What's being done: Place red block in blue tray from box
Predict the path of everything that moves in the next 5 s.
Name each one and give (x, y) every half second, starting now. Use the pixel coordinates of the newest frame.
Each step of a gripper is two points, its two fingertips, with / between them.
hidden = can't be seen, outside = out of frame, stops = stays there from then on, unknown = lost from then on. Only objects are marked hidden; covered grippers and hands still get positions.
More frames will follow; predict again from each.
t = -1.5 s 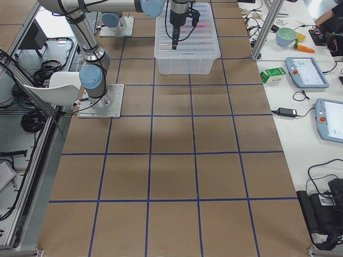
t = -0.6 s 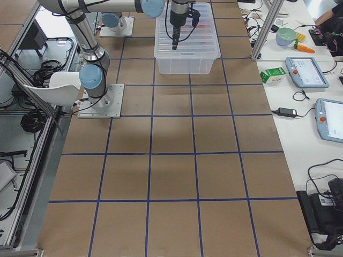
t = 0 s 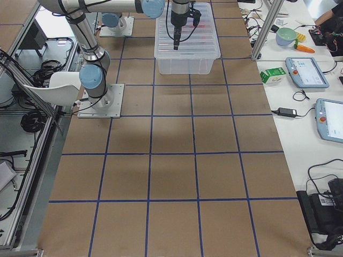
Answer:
clear plastic box lid: (186, 30) (186, 30) (186, 30) (186, 30) (186, 30) (186, 30) (186, 30) (187, 30) (187, 31) (187, 34) (187, 38)
robot's right gripper: (177, 39)/(176, 49) (177, 40)/(176, 51) (186, 46)/(186, 57) (189, 51)/(189, 62) (190, 54)/(190, 65) (190, 54)/(190, 65) (190, 55)/(190, 66) (190, 57)/(190, 67) (190, 59)/(191, 69) (191, 62)/(192, 73) (192, 68)/(193, 79)

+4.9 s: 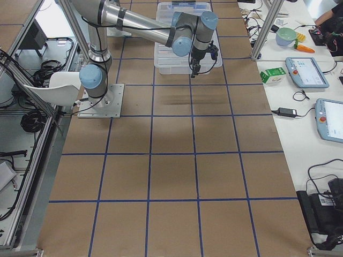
clear plastic box lid: (187, 37) (187, 41) (188, 45) (188, 49) (188, 50) stops
robot's left gripper: outside outside outside outside outside outside/(181, 0) (181, 3)/(181, 10) (179, 12)/(181, 18) (176, 15)/(179, 21) (175, 17)/(179, 23) (176, 19)/(180, 25)
robot's right gripper: (191, 66)/(193, 77) (192, 71)/(193, 82) (193, 76)/(194, 87) (193, 79)/(195, 91) (193, 81)/(195, 92) (193, 83)/(195, 95) (194, 79)/(196, 91) (193, 70)/(195, 82) (188, 58)/(191, 69) (185, 53)/(187, 64) (182, 47)/(184, 58)

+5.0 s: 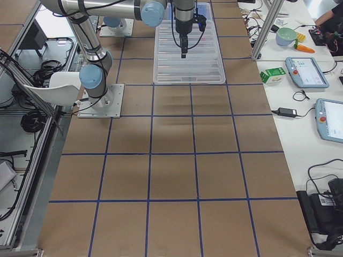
robot's left gripper: (176, 19)/(180, 25) (176, 22)/(180, 28) (176, 24)/(180, 30) (177, 26)/(181, 31) (178, 29)/(180, 32) (181, 27)/(182, 29) (180, 18)/(182, 20) (182, 2)/(183, 5) outside outside (182, 9)/(182, 11)
robot's right gripper: (182, 47)/(184, 58) (182, 45)/(183, 56) (182, 46)/(184, 57) (183, 52)/(185, 62) (183, 54)/(185, 64) (183, 54)/(185, 64) (183, 54)/(186, 64) (183, 53)/(186, 64) (183, 55)/(186, 66) (189, 65)/(191, 76) (194, 76)/(198, 88)

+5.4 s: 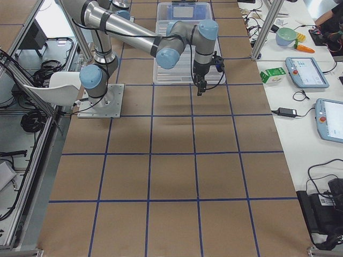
clear plastic box lid: (189, 51) (189, 51) (189, 51) (189, 51) (189, 50) (189, 48) (188, 44) (188, 39) (187, 34) (187, 31) (187, 31)
robot's left gripper: (181, 10)/(181, 12) (182, 3)/(182, 8) outside outside outside outside outside outside stops
robot's right gripper: (196, 83)/(199, 95) (196, 87)/(198, 99) (195, 87)/(197, 99) (193, 87)/(194, 99) (193, 86)/(194, 98) (194, 83)/(194, 95) (194, 77)/(194, 89) (195, 70)/(193, 82) (194, 64)/(192, 75) (194, 60)/(191, 71) (194, 59)/(191, 69)

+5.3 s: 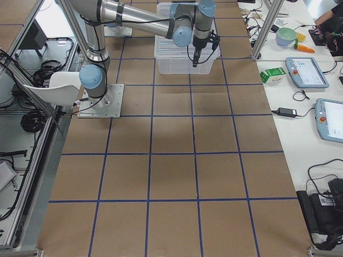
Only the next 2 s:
robot's right gripper: (197, 56)/(195, 66) (191, 45)/(188, 55) (180, 37)/(176, 47) (174, 37)/(170, 47) (170, 37)/(167, 48)

